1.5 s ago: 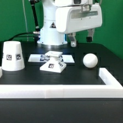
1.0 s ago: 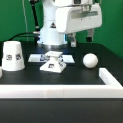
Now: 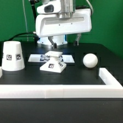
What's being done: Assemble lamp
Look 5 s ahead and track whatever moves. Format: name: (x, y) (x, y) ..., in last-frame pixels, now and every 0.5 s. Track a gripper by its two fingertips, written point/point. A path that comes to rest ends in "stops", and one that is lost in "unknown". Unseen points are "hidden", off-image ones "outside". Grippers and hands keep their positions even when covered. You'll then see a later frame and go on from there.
white lamp base: (53, 63) (53, 63) (53, 63) (53, 63) (53, 63) (53, 63) (54, 63) (54, 63) (63, 67) (75, 72) (82, 74)
gripper: (56, 48)/(74, 45) (50, 48)/(69, 47) (51, 48)/(69, 48) (44, 49)/(61, 50) (45, 52)/(62, 53) (45, 56)/(61, 57) (47, 56)/(60, 57) (47, 56)/(60, 57) (54, 60)/(69, 60) (65, 65)/(81, 64) (75, 68)/(91, 67)

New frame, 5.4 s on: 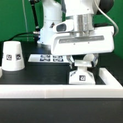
white lamp base: (82, 74) (92, 78) (96, 79) stops
gripper: (75, 68)/(91, 67) (84, 72)/(101, 70) (89, 76)/(106, 73) (87, 76)/(107, 73) (81, 66)/(103, 63) (81, 53)/(101, 51) (78, 53)/(98, 53) (81, 52)/(100, 52) (80, 54)/(98, 54) (79, 53)/(97, 53) (80, 53)/(97, 53)

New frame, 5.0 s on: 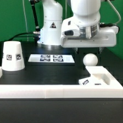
white lamp bulb: (90, 61) (90, 61) (90, 61) (91, 61) (91, 61) (90, 61) (82, 52) (78, 48) (78, 47) (78, 46) (77, 47)
gripper: (80, 53)/(97, 53) (80, 55)/(98, 55) (81, 56)/(98, 56) (82, 60)/(99, 60) (83, 62)/(100, 62) (83, 62)/(97, 62) (76, 57)/(90, 56) (70, 49)/(86, 46) (70, 52)/(86, 49) (69, 50)/(87, 46) (65, 51)/(84, 48)

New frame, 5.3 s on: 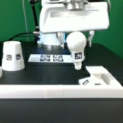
white lamp base: (96, 79) (96, 79) (96, 79) (96, 79) (96, 79) (96, 79) (96, 79) (96, 79) (96, 79) (95, 78) (93, 79)
white lamp bulb: (77, 48) (82, 47) (97, 42) (95, 43) (96, 44) (97, 46) (99, 47) (100, 48) (101, 48) (101, 50) (97, 52)
gripper: (67, 48)/(86, 47) (66, 47)/(85, 47) (86, 40)/(105, 40) (86, 42)/(103, 42) (87, 42)/(103, 43) (91, 45)/(106, 45) (92, 46)/(107, 46) (93, 46)/(108, 46) (93, 46)/(108, 47) (95, 48)/(109, 49) (90, 51)/(105, 51)

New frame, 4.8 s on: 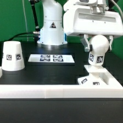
white lamp base: (94, 78) (91, 79) (91, 79) (91, 79) (91, 79) (91, 79) (91, 79) (91, 79) (92, 79) (94, 79) (95, 79)
white lamp bulb: (98, 52) (95, 52) (95, 52) (95, 52) (93, 52) (93, 52) (95, 51) (93, 51) (94, 51) (96, 52) (98, 52)
gripper: (91, 51)/(106, 51) (88, 50)/(104, 51) (86, 50)/(104, 52) (84, 48)/(103, 50) (84, 43)/(103, 45) (85, 48)/(104, 47) (86, 51)/(105, 48) (86, 51)/(103, 49) (86, 51)/(103, 49) (87, 50)/(107, 50) (89, 50)/(108, 51)

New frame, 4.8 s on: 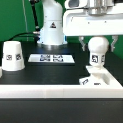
white lamp bulb: (98, 52) (99, 52) (99, 53) (98, 53) (99, 53) (100, 54) (101, 53) (101, 53) (101, 53) (97, 53) (97, 53)
gripper: (88, 51)/(108, 50) (90, 50)/(108, 51) (94, 49)/(106, 52) (94, 50)/(109, 52) (93, 50)/(115, 51) (92, 51)/(116, 50) (92, 51)/(113, 48) (93, 52)/(109, 48) (99, 52)/(103, 49) (102, 53)/(101, 49) (99, 53)/(99, 49)

